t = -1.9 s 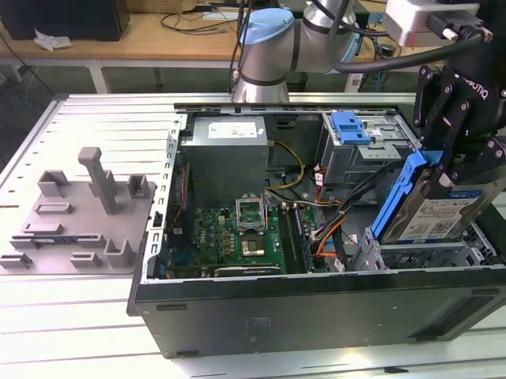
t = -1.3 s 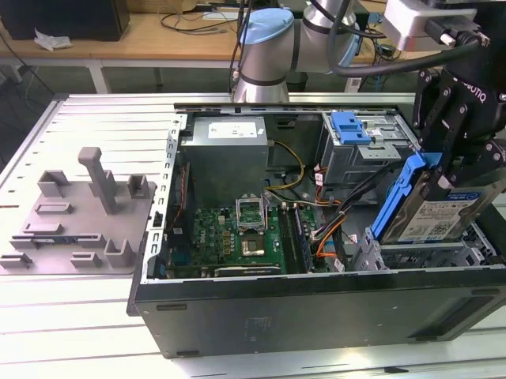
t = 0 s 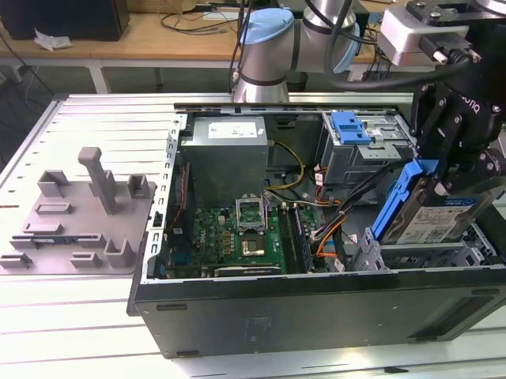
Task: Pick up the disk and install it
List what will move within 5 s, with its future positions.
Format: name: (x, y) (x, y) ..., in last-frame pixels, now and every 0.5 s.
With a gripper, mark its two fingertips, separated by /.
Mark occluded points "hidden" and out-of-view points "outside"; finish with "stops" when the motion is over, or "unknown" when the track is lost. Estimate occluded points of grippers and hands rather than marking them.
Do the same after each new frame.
hard disk in blue caddy: (434, 208) (409, 246) (399, 261) stops
gripper: (417, 182)/(428, 201) (416, 185)/(427, 204) (413, 182)/(429, 211) (413, 183)/(429, 212) (412, 184)/(429, 212) (412, 184)/(428, 213) (410, 182)/(426, 210) (405, 174)/(421, 200) (402, 169)/(418, 192) (404, 167)/(420, 189) (410, 167)/(426, 189)

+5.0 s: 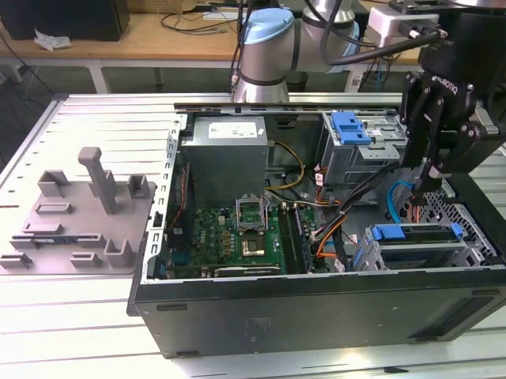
gripper: (410, 167)/(426, 189) (415, 167)/(431, 189) (420, 167)/(435, 189) (425, 167)/(439, 188) (430, 169)/(441, 186) (435, 168)/(445, 184) (438, 166)/(448, 183) (435, 159)/(446, 173) (436, 157)/(446, 170) (437, 157)/(449, 168) (437, 157)/(450, 167)

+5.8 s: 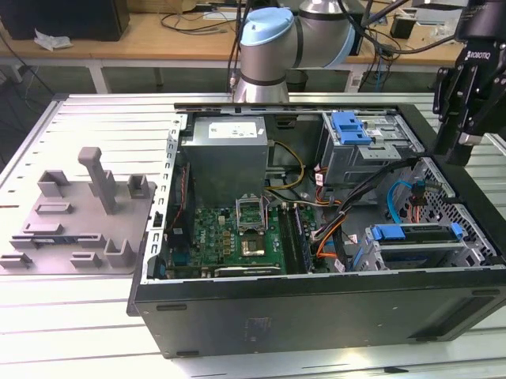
gripper: (443, 154)/(456, 163) (443, 156)/(454, 165) (442, 158)/(452, 166) (442, 159)/(451, 167) (440, 160)/(449, 168) (438, 159)/(447, 166) (437, 159)/(446, 165) (434, 163)/(443, 169) (432, 166)/(440, 172) (431, 168)/(440, 174) (434, 171)/(443, 178)

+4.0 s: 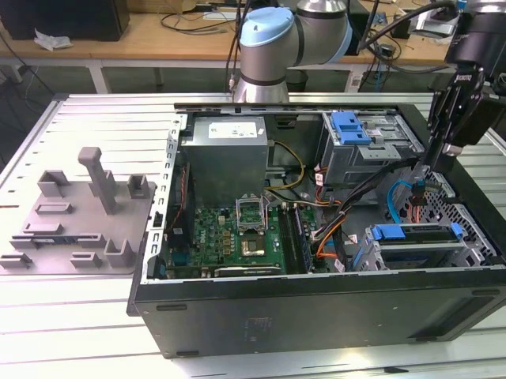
gripper: (432, 166)/(440, 172) (431, 168)/(440, 174) (434, 171)/(443, 178) (435, 174)/(444, 181) (436, 177)/(442, 182) (435, 178)/(441, 184) (434, 180)/(440, 185) (433, 182)/(439, 187) stops

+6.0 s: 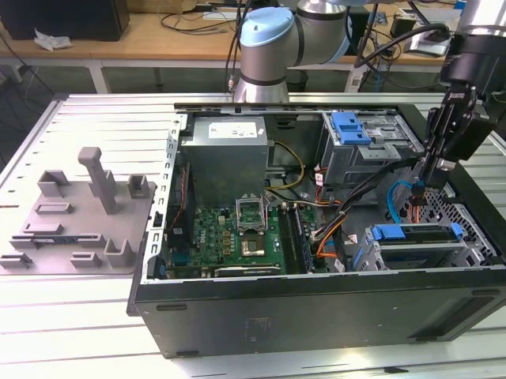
gripper: (429, 182)/(435, 186) (431, 184)/(432, 185) (431, 184)/(432, 185) (430, 184)/(431, 186) (428, 185)/(430, 186) (429, 185)/(431, 186) (428, 188)/(430, 189) (429, 190)/(430, 192) (430, 192)/(431, 194) stops

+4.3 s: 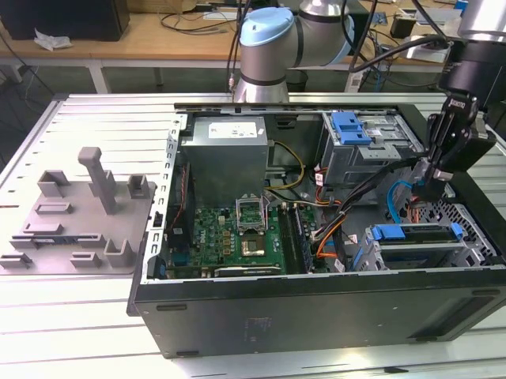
gripper: (430, 193)/(432, 195) (430, 195)/(432, 197) (430, 195)/(432, 198) (432, 196)/(434, 198) (435, 197)/(437, 199) (434, 199)/(436, 201) (434, 200)/(436, 203) (435, 203)/(437, 206) (436, 206)/(438, 209) stops

